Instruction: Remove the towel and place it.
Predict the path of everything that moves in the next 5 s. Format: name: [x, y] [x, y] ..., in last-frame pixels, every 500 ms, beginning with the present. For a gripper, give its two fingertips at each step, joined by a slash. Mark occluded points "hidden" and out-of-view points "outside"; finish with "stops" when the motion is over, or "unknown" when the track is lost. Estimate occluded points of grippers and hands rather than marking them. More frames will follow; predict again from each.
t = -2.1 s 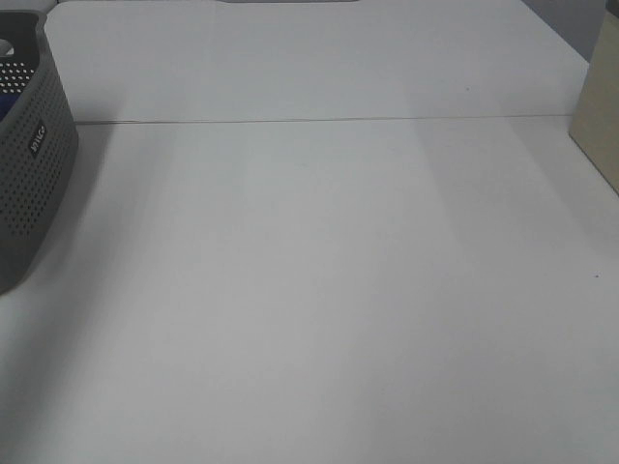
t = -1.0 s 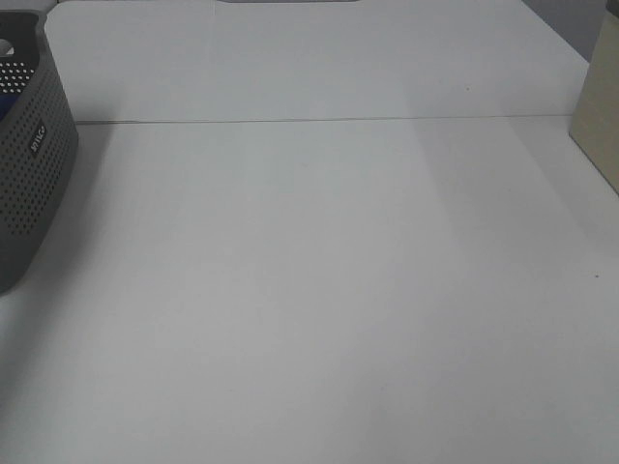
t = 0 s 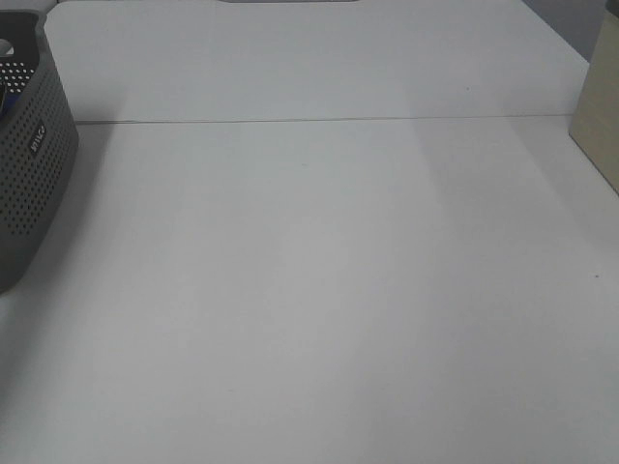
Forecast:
blue towel: [7, 104] [7, 104] [7, 104] [7, 104] [7, 104] [9, 88] [16, 50] [28, 50] [49, 46] [70, 44] [73, 45]
right gripper: outside outside outside outside outside outside outside outside outside [311, 71]/[324, 47] [234, 63]/[243, 51]

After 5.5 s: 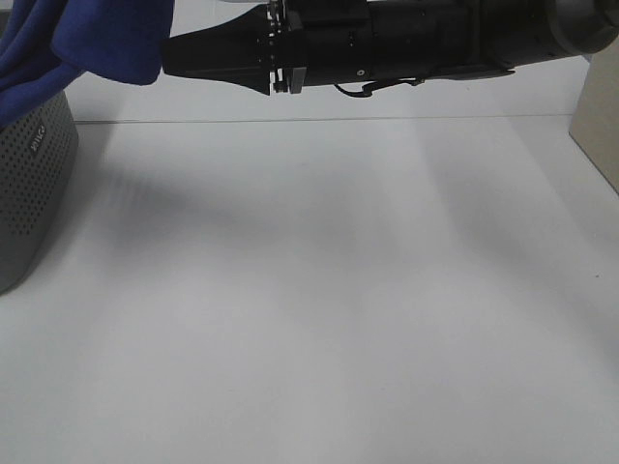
blue towel: [75, 46] [100, 57] [110, 61] [110, 62] [158, 72] [191, 70] [215, 63] [270, 80] [347, 112] [329, 101] [290, 77]
right gripper: [162, 56]/[166, 54] [164, 52]/[169, 51] [170, 52]/[174, 53] [171, 48]/[175, 54] [244, 80]/[250, 89] outside outside outside outside outside outside

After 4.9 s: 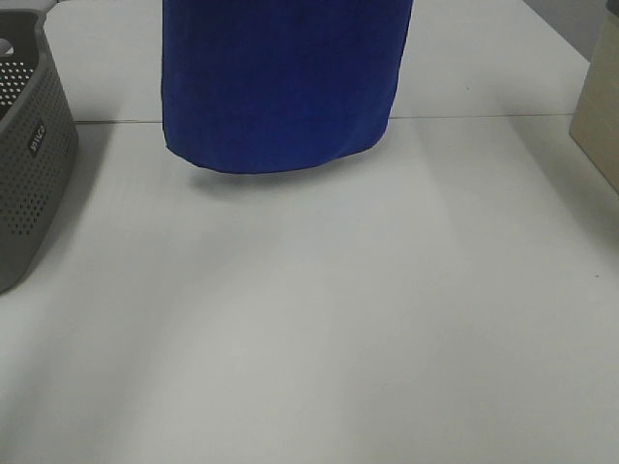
blue towel: [283, 77] [335, 76] [320, 68] [298, 59] [303, 67] [306, 76] [287, 80] [274, 89] [273, 101] [283, 135] [294, 182]
left gripper: outside outside outside outside outside outside outside outside outside [83, 77]/[76, 82] [76, 171]/[69, 176]
right gripper: outside outside outside outside outside outside outside outside outside [484, 104]/[492, 110] [519, 187]/[528, 194]

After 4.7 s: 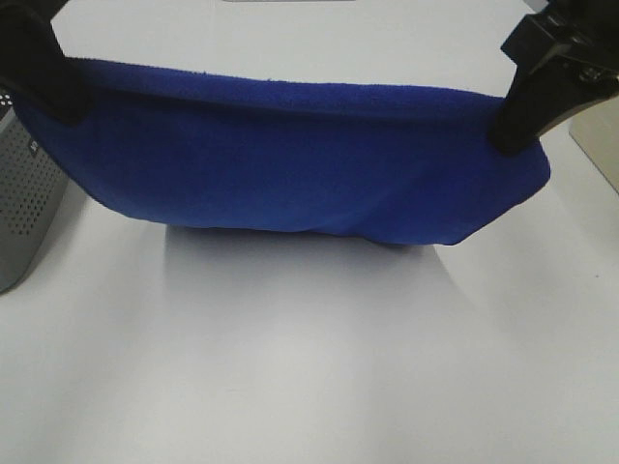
blue towel: [285, 157] [301, 205] [306, 295] [307, 328] [308, 334] [310, 334] [312, 333] stops
left gripper: [79, 116]/[72, 121] [74, 220]/[66, 225] [45, 392]/[37, 397] outside outside outside outside outside outside outside outside
right gripper: [496, 142]/[505, 149] [539, 226]/[548, 234] [551, 389]/[562, 398] outside outside outside outside outside outside outside outside

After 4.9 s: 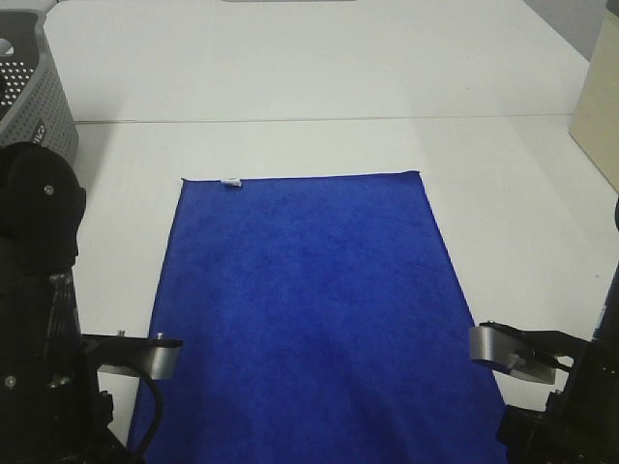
left gripper: outside outside [106, 368]/[52, 344] [115, 186]/[66, 182] [168, 140]/[125, 146] [170, 157]/[130, 165] [169, 175]/[133, 185] [160, 189]/[126, 200] [166, 193]/[132, 205] [173, 192]/[140, 204] [207, 191]/[171, 201]
right gripper: outside outside [471, 272]/[536, 278] [479, 128]/[536, 153] [453, 99]/[503, 119] [451, 127]/[496, 146] [447, 155]/[488, 174] [440, 176]/[478, 195] [439, 183]/[477, 201] [435, 182]/[472, 201] [408, 182]/[445, 199]

